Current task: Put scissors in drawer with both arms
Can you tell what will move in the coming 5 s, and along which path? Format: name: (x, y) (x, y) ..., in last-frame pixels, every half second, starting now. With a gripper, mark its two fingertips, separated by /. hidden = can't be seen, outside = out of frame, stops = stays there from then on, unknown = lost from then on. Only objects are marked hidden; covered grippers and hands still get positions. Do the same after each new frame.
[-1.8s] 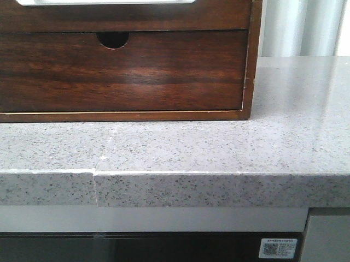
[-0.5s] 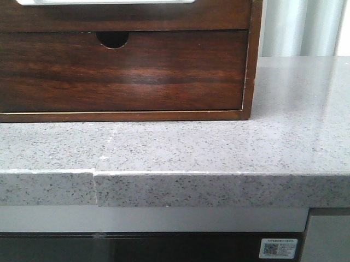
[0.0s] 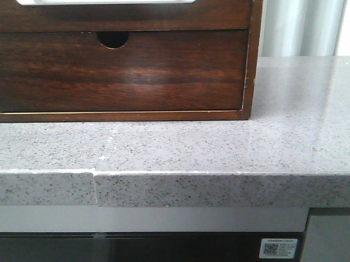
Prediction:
dark wooden drawer with white handle: (124, 15) (124, 15) (124, 15) (124, 15) (124, 15) (124, 15) (124, 15) (124, 15) (127, 16) (135, 20) (148, 28)
left gripper: outside outside outside outside outside outside (41, 15)/(37, 0) (55, 8)/(50, 0) (50, 5)/(47, 0) (40, 5)/(36, 0) outside

